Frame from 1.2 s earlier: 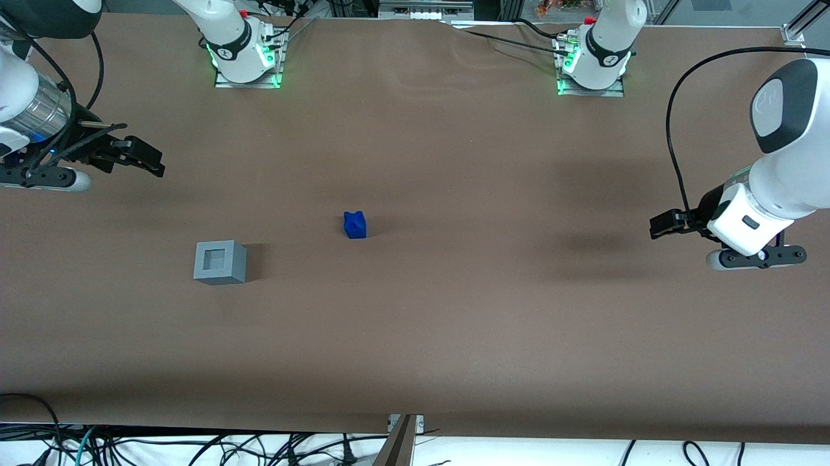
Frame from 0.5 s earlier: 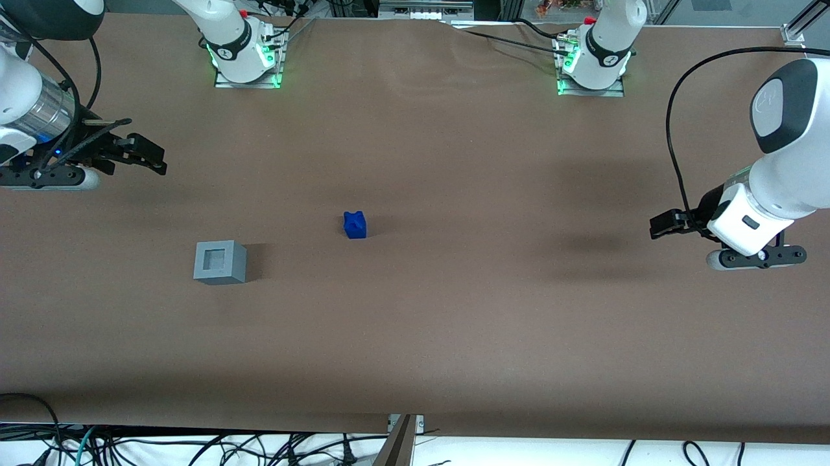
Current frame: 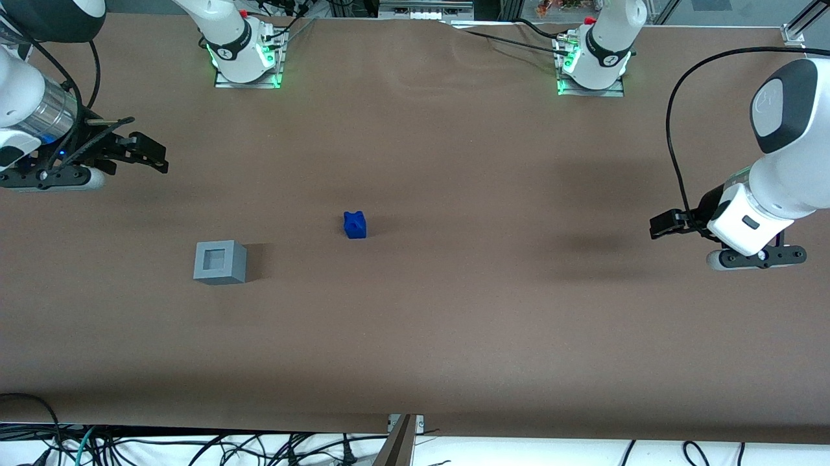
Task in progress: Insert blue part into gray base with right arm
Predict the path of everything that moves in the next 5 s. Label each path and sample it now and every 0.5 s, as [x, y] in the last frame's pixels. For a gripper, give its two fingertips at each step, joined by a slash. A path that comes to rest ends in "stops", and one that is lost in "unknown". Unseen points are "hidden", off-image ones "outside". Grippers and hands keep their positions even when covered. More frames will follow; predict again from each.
blue part: [355, 224] [355, 224] [355, 224] [355, 224] [355, 224] [355, 224] [355, 224] [355, 224] [355, 224] [353, 226] [329, 232]
gripper: [116, 171]/[164, 169] [117, 170]/[164, 168] [118, 170]/[165, 168] [121, 170]/[168, 168] [144, 170]/[190, 168] [228, 190]/[271, 191] [305, 209]/[342, 212] [330, 216]/[364, 220] [338, 220]/[371, 224] [343, 223]/[366, 225] [321, 230]/[340, 231]

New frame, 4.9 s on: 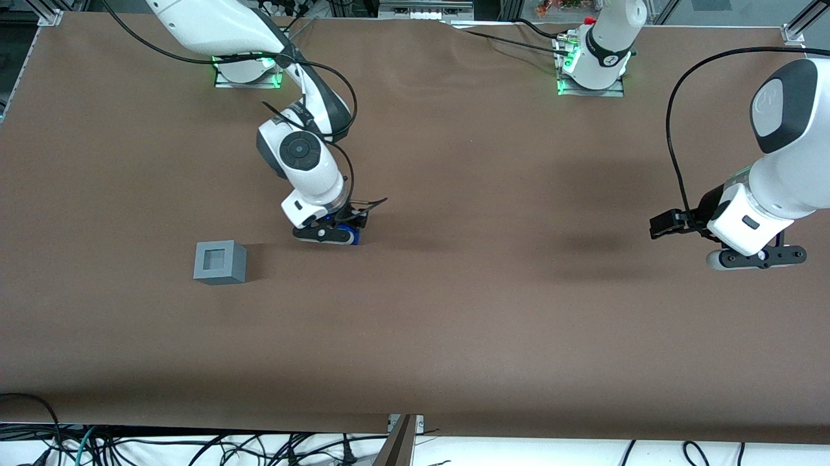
blue part: [348, 229] [265, 242] [199, 252] [200, 253] stops
gripper: [338, 227]/[356, 229] [247, 242]/[268, 241] [173, 248]/[194, 246] [182, 252]/[203, 249] [187, 254]/[207, 252] [189, 254]/[209, 251] [191, 254]/[210, 252] [195, 256]/[214, 254] [185, 257]/[220, 254] [174, 248]/[212, 246] [110, 177]/[156, 172]

